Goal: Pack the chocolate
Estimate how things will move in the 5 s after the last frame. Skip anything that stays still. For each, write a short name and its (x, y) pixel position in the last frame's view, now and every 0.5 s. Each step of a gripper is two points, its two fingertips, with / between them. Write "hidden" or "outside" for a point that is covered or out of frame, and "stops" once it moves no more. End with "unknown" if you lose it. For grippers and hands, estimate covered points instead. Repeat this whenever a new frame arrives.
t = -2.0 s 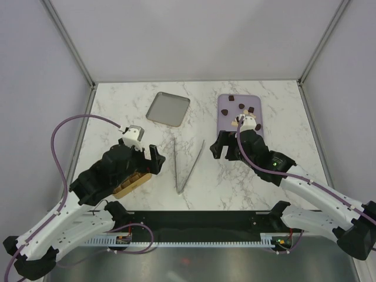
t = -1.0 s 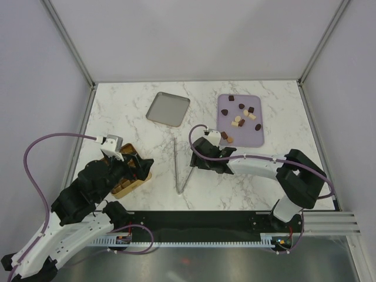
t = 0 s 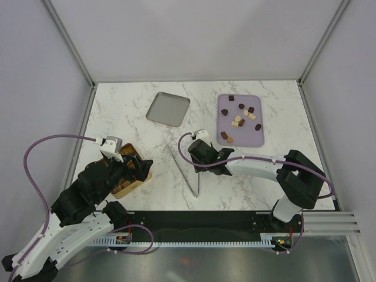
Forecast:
metal tongs: (188, 168) (188, 168) (188, 168) (188, 168) (189, 169) (200, 145) (229, 126) (234, 130) (234, 143) (233, 144) (225, 138)
brown rectangular chocolate: (224, 135) (224, 135) (224, 135) (224, 135) (224, 135) (224, 135) hidden (224, 135) (224, 135) (224, 135) (215, 127)
robot's left gripper: (132, 156)/(152, 160) (128, 156)/(147, 160) (124, 155)/(144, 159) (124, 155)/(144, 159) (124, 155)/(144, 159) (127, 155)/(147, 159) (139, 158)/(159, 163) stops
robot's right gripper: (197, 165)/(206, 161) (184, 170)/(202, 163) (183, 178)/(201, 171) (181, 174)/(198, 169) (184, 174)/(197, 170) (192, 155)/(203, 151) (224, 137)/(233, 135) (229, 142)/(237, 141) (230, 148)/(237, 147) stops

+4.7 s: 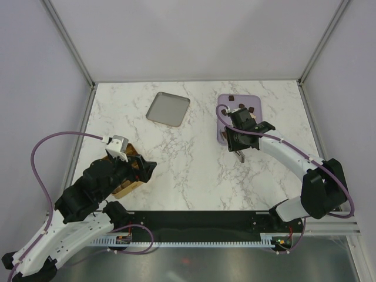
metal tongs: (233, 145) (218, 131) (172, 138) (136, 153) (124, 166) (122, 168) (139, 151) (179, 134) (224, 128) (237, 136) (237, 145)
brown rectangular chocolate: (224, 135) (206, 119) (154, 128) hidden hidden hidden hidden (102, 166) hidden hidden hidden
robot's left gripper: (136, 157)/(155, 162) (136, 152)/(156, 157) (120, 127)/(139, 131) (103, 119)/(122, 123) (104, 119)/(123, 123) (104, 120)/(123, 124) (105, 120)/(124, 124) (119, 120)/(140, 124) (141, 130)/(163, 134) (142, 135)/(164, 140) (143, 136)/(165, 140)
robot's right gripper: (229, 149)/(236, 147) (223, 136)/(228, 135) (172, 142)/(176, 139) (135, 155)/(139, 152) (123, 172)/(126, 169) (123, 172)/(129, 167) (124, 168)/(129, 163) (179, 129)/(186, 127) (228, 132)/(236, 131) (234, 145)/(244, 144) (233, 150)/(242, 149)

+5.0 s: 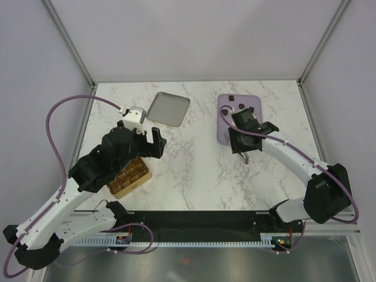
metal tongs: (237, 145) (237, 147) (237, 139) (244, 138) (252, 143) (252, 147) (251, 150) (248, 140) (241, 137) (236, 137) (234, 142)
round caramel chocolate: (230, 140) hidden (248, 142) hidden hidden hidden hidden (233, 128) (224, 131) (223, 136) (223, 136)
robot's left gripper: (143, 136)/(165, 140) (143, 136)/(165, 140) (148, 130)/(169, 135) (151, 123)/(172, 129) (152, 123)/(173, 130) (152, 124)/(173, 131) (153, 124)/(175, 132) (154, 119)/(175, 126) (154, 116)/(176, 123) (153, 116)/(175, 124) (151, 117)/(173, 125)
robot's right gripper: (234, 151)/(243, 149) (234, 152)/(241, 151) (233, 145)/(239, 144) (243, 142)/(252, 142) (248, 150)/(258, 151) (249, 152)/(257, 152) (249, 153)/(255, 153) (245, 143)/(250, 143) (237, 140)/(246, 140) (231, 140)/(239, 140) (230, 145)/(239, 144)

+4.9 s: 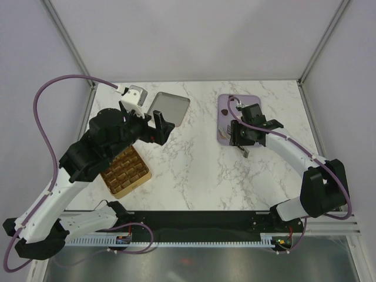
metal tongs: (234, 141) (234, 146) (235, 150) (234, 145) (227, 136) (172, 144) (136, 160) (131, 163) (132, 163) (172, 140) (224, 125)
round caramel chocolate: (223, 136) (223, 136) (223, 136) (224, 129) (216, 119) (154, 130) hidden hidden (112, 162) stops
robot's left gripper: (151, 117)/(173, 124) (150, 118)/(172, 125) (150, 118)/(171, 125) (150, 117)/(172, 125) (148, 98)/(171, 105) (118, 96)/(141, 103) (100, 105)/(122, 111) (100, 105)/(122, 111) (103, 105)/(124, 111) (117, 107)/(140, 112) (139, 119)/(162, 125)
robot's right gripper: (230, 144)/(239, 144) (231, 150)/(240, 149) (231, 152)/(239, 151) (232, 151)/(238, 150) (227, 137)/(232, 135) (161, 147)/(165, 145) (132, 163)/(136, 160) (131, 170)/(136, 166) (132, 168)/(137, 163) (160, 141)/(167, 137) (233, 132)/(241, 132)

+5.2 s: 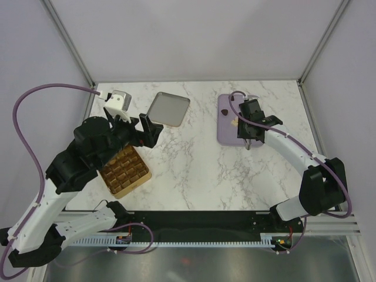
metal tongs: (246, 125) (247, 127) (246, 134) (246, 136) (245, 137) (246, 138) (216, 133) (161, 145) (137, 158) (139, 161) (140, 163)
brown rectangular chocolate: hidden hidden (241, 122) (241, 122) (241, 122) (242, 123) (206, 115) hidden hidden hidden (119, 156)
robot's left gripper: (139, 120)/(161, 125) (138, 120)/(160, 125) (138, 120)/(161, 125) (140, 119)/(162, 125) (140, 119)/(163, 125) (140, 119)/(163, 125) (135, 108)/(158, 114) (119, 108)/(140, 115) (113, 110)/(134, 117) stops
robot's right gripper: (241, 135)/(249, 135) (242, 135)/(250, 136) (242, 137)/(249, 138) (241, 138)/(248, 139) (240, 139)/(247, 140) (242, 140)/(247, 141) (225, 131)/(230, 131) (156, 148)/(160, 147) (136, 163)/(140, 161) (138, 168)/(142, 165) (138, 168)/(145, 163)

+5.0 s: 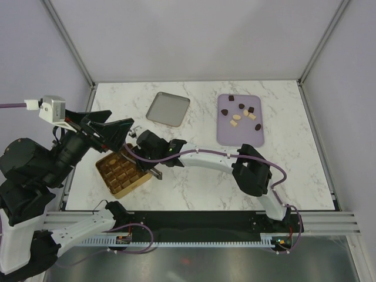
metal tongs: (140, 162) (176, 142) (237, 124) (239, 128) (240, 132) (236, 133) (225, 132) (189, 135) (152, 151) (145, 159) (144, 158)
white rectangular chocolate: (233, 123) (233, 123) hidden (233, 123) (233, 123) (228, 121) (215, 119) hidden hidden hidden hidden
robot's left gripper: (112, 110)/(133, 118) (122, 113)/(144, 120) (136, 117)/(158, 123) (138, 118)/(160, 124) (137, 118)/(160, 124) (137, 118)/(160, 124) (137, 115)/(160, 121) (132, 112)/(154, 118) (126, 113)/(147, 120) stops
robot's right gripper: (138, 167)/(145, 162) (174, 136)/(181, 133) (234, 130)/(243, 129) (238, 134)/(248, 133) (236, 136)/(245, 135) (238, 137)/(243, 136) (231, 136)/(236, 136) (190, 136)/(194, 135) (149, 152)/(153, 151) (144, 162)/(148, 160) (144, 162)/(150, 158)

